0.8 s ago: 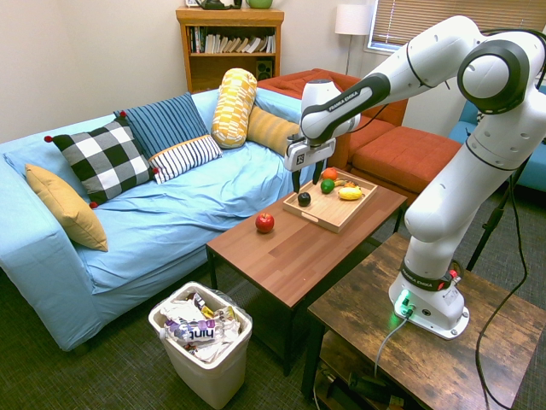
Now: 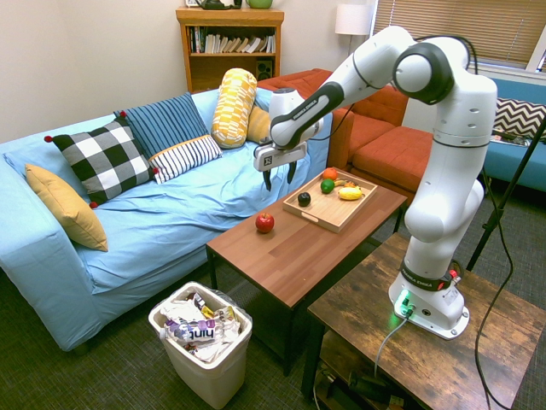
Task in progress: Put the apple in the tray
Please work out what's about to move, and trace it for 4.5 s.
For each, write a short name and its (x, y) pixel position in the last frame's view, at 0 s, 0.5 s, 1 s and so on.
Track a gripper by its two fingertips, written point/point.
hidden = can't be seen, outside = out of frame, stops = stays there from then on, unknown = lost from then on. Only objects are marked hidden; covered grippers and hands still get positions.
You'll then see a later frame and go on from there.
red apple: (264, 223) (264, 223) (264, 223) (265, 223) (265, 223) (289, 212) (317, 198) (333, 197) (334, 204) (334, 206)
robot gripper: (269, 190)/(288, 184) (262, 205)/(282, 199) (256, 220)/(276, 214) (257, 224)/(275, 218) (258, 228)/(275, 222) (282, 217)/(299, 212) (310, 204)/(326, 199) (325, 202)/(342, 199) (326, 209)/(344, 206) (325, 210)/(345, 208)

